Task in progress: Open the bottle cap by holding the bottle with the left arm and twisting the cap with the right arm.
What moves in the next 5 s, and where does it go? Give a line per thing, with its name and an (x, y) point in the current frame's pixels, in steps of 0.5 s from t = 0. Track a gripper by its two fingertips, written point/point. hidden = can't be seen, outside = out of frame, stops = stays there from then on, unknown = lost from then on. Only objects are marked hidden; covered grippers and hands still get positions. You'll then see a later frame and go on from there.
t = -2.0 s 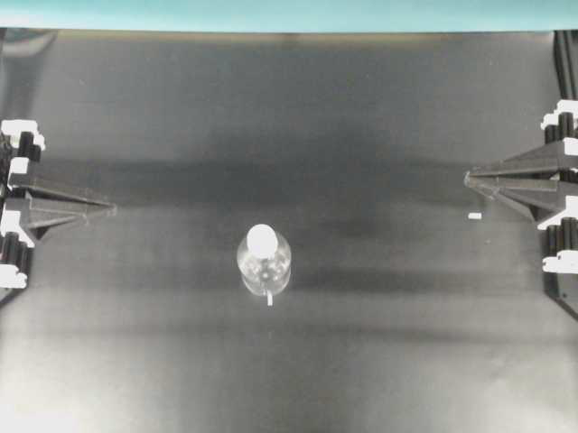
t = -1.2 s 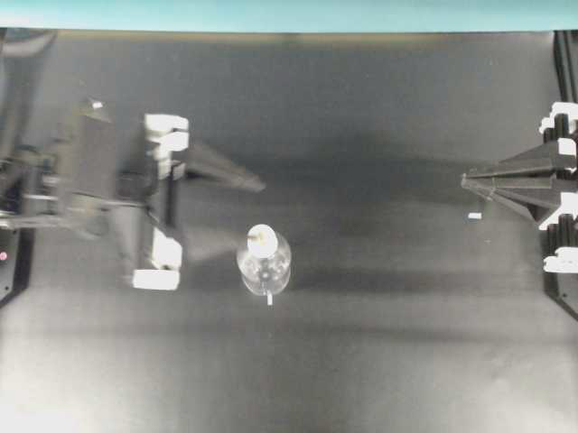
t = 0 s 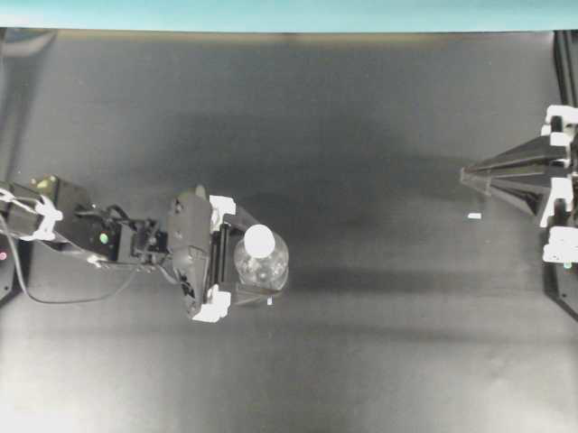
clear plastic bottle: (261, 260) (262, 257) (262, 260) (263, 262) (262, 263) (262, 263) (262, 264) (262, 265) (264, 270) (264, 270) (259, 272)
white bottle cap: (259, 241) (259, 237) (260, 242) (260, 245) (260, 246) (259, 246) (259, 247) (260, 248) (264, 253) (264, 253) (257, 254)
robot's left gripper: (289, 233)/(287, 290) (289, 243)/(287, 290) (290, 249)/(287, 297) (289, 254)/(286, 302) (289, 255)/(285, 302) (289, 255)/(285, 303) (289, 255)/(285, 303) (289, 256)/(285, 303) (291, 260)/(287, 309) stops
robot's right gripper: (473, 178)/(473, 171) (453, 213)/(457, 201) (322, 253)/(357, 208) (255, 259)/(288, 206) (248, 257)/(277, 203) (253, 266)/(278, 214) (260, 261)/(270, 230) (270, 263)/(259, 232) (279, 264)/(262, 236) (285, 265)/(267, 236) (288, 280)/(261, 219)

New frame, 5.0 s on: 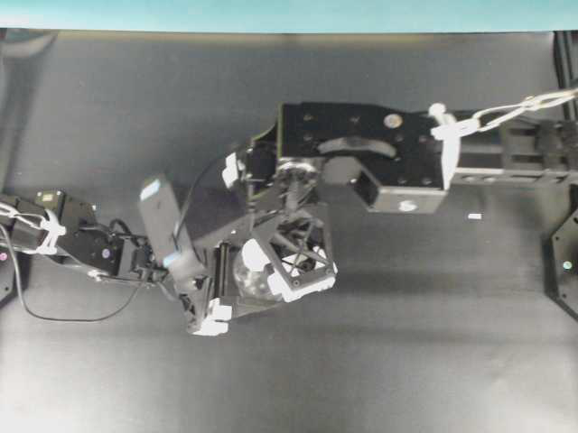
clear plastic bottle: (259, 272) (264, 274) (265, 274) (264, 275) (264, 276) (264, 276) (262, 283) stops
white bottle cap: (256, 254) (262, 258) (263, 259) (263, 259) (262, 260) (262, 261) (260, 269) stops
robot's left gripper: (288, 262)/(284, 310) (285, 263)/(281, 310) (288, 264)/(283, 311) (288, 264)/(283, 311) (288, 264)/(283, 311) (288, 264)/(283, 312) (287, 273)/(282, 321) stops
robot's right gripper: (288, 280)/(260, 219) (252, 268)/(286, 208) (230, 274)/(277, 226) (249, 278)/(293, 232) (261, 269)/(282, 244) (272, 276)/(278, 243) (275, 279)/(260, 249) (291, 275)/(264, 253) (293, 276)/(267, 253) (300, 282)/(250, 235) (328, 254)/(291, 193)

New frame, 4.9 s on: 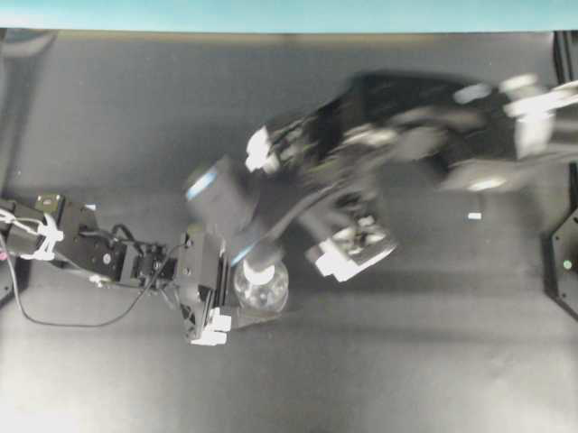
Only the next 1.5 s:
robot's right gripper: (320, 261)/(281, 204) (333, 262)/(318, 187) (351, 266)/(347, 194) (371, 265)/(367, 197)

